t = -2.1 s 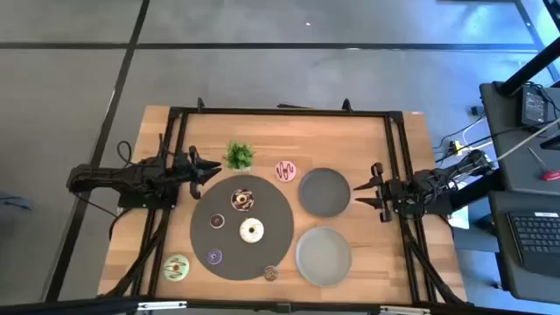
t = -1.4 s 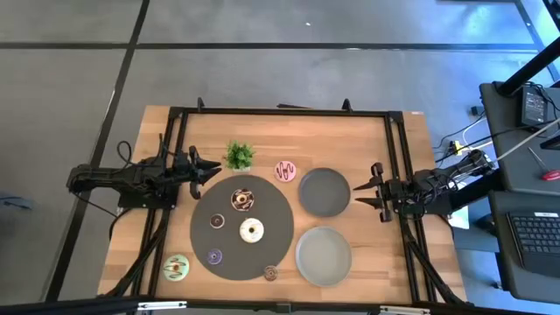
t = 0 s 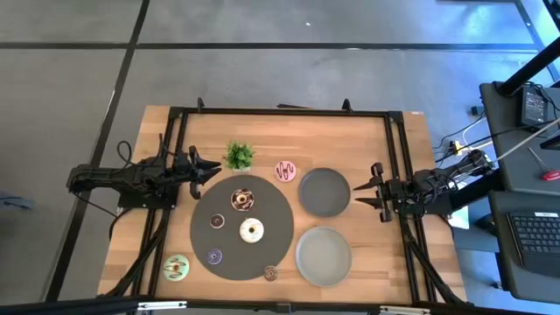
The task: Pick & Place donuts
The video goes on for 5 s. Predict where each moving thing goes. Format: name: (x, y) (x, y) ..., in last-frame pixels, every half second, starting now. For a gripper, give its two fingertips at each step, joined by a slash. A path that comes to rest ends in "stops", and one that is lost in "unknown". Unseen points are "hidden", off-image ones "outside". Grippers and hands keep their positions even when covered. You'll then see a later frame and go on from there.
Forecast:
robot's right gripper: (355, 199)/(353, 190) (355, 199)/(353, 190) (355, 199)/(353, 190) (358, 205)/(354, 196) (361, 199)/(358, 184) (361, 199)/(357, 184) (363, 198)/(359, 182) (357, 187)/(357, 172) (349, 182)/(350, 168) (328, 167)/(333, 156) (299, 161)/(305, 151)

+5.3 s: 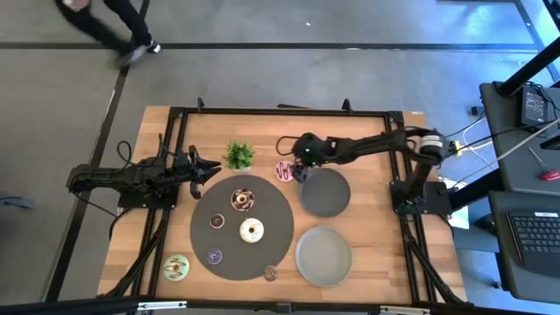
pink drizzled donut: (285, 171) (285, 170) (290, 171) (308, 175) (323, 177) stops
robot's left gripper: (221, 164)/(221, 168) (221, 164)/(221, 168) (221, 164)/(221, 168) (221, 163)/(221, 168) (221, 163)/(221, 167) (221, 163)/(221, 167) (221, 163)/(221, 167) (221, 163)/(221, 167) (219, 157)/(220, 161) (233, 184)/(232, 189) (259, 225)/(258, 231)
robot's right gripper: (290, 168)/(295, 158) (289, 169)/(293, 162) (291, 164)/(291, 163) (319, 180)/(319, 180) (330, 174)/(330, 174) (328, 175)/(328, 175) (329, 175)/(331, 172) (316, 179)/(318, 173) (315, 197)/(314, 190) (323, 196)/(322, 189) (322, 189)/(322, 182)

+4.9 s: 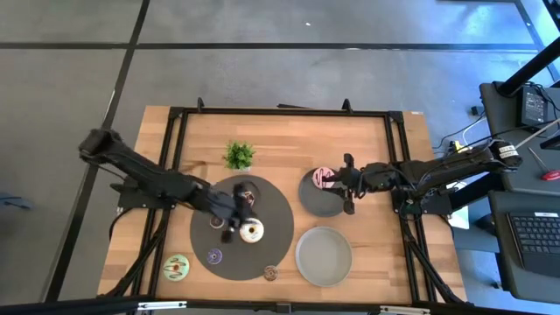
white sprinkled donut: (251, 230) (251, 230) (251, 230) (253, 228) (253, 227) (254, 226) (259, 222) (279, 211) (300, 200) (309, 197) (312, 197)
robot's left gripper: (258, 218)/(257, 224) (256, 233)/(255, 238) (257, 236)/(257, 242) (258, 230)/(258, 239) (258, 231)/(257, 241) (259, 227)/(259, 236) (258, 232)/(258, 236) (265, 238)/(265, 239) (302, 208)/(302, 209) (318, 206)/(318, 206) (316, 205)/(315, 205)
robot's right gripper: (322, 189)/(322, 182) (323, 190)/(324, 183) (323, 190)/(324, 183) (323, 190)/(324, 183) (323, 190)/(324, 183) (324, 190)/(324, 183) (324, 190)/(324, 183) (324, 190)/(324, 183) (324, 178)/(326, 172) (327, 169)/(330, 163) (328, 170)/(331, 163)

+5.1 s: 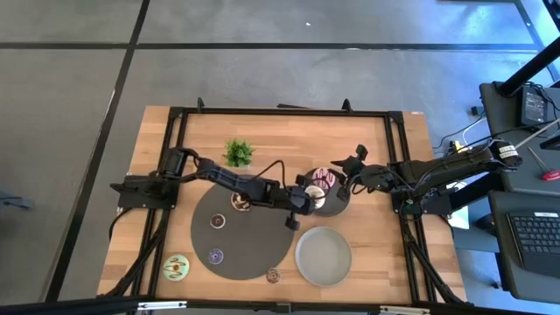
large chocolate drizzled donut: (242, 199) (242, 199) (242, 199) (242, 199) (242, 199) hidden hidden hidden hidden hidden (273, 188)
robot's left gripper: (316, 204)/(316, 204) (314, 203)/(314, 203) (315, 201)/(315, 202) (313, 200)/(313, 204) (305, 198)/(305, 204) (263, 199)/(264, 205) (249, 204)/(250, 211) (249, 201)/(252, 210) (248, 200)/(250, 209) (248, 204)/(249, 206) (277, 192)/(277, 193)

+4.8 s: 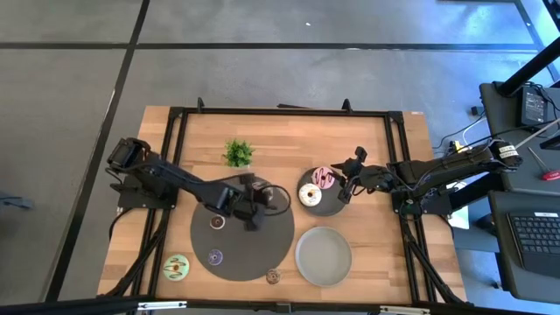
large chocolate drizzled donut: (263, 194) (280, 176) (286, 169) (287, 172) (287, 176) (287, 180) (286, 184) (286, 184) (287, 184) (289, 183) (299, 183)
robot's left gripper: (265, 198)/(265, 199) (284, 172)/(285, 172) (289, 174)/(289, 175) (289, 173)/(289, 176) (288, 171)/(289, 177) (283, 178)/(284, 184) (277, 190)/(277, 197) (270, 185)/(270, 193) stops
robot's right gripper: (328, 173)/(331, 166) (327, 172)/(330, 166) (327, 173)/(330, 166) (327, 174)/(330, 167) (327, 174)/(330, 168) (323, 173)/(325, 167) (303, 173)/(305, 167) (289, 177)/(293, 168) (289, 183)/(294, 172) (291, 179)/(292, 176) (301, 181)/(301, 180)

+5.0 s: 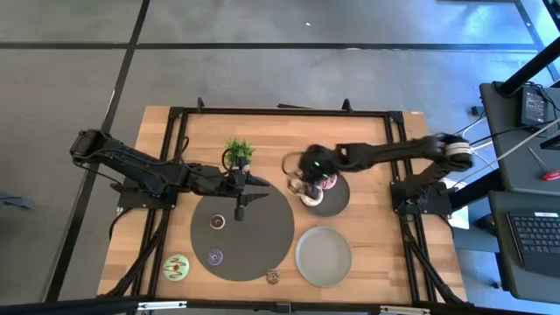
large chocolate drizzled donut: (299, 183) (316, 191) (333, 199) stops
robot's left gripper: (270, 185)/(270, 193) (270, 185)/(270, 193) (269, 186)/(269, 194) (269, 186)/(269, 194) (273, 196)/(273, 204) (279, 239)/(276, 248) (280, 264)/(277, 273) (276, 269)/(274, 277) (277, 269)/(274, 277) (275, 270)/(274, 274) (280, 271)/(279, 272)
robot's right gripper: (301, 181)/(301, 180) (335, 193)/(335, 193) (337, 195)/(337, 194) (338, 194)/(338, 194) (337, 196)/(339, 192) (336, 195)/(339, 189) (332, 189)/(336, 183) stops

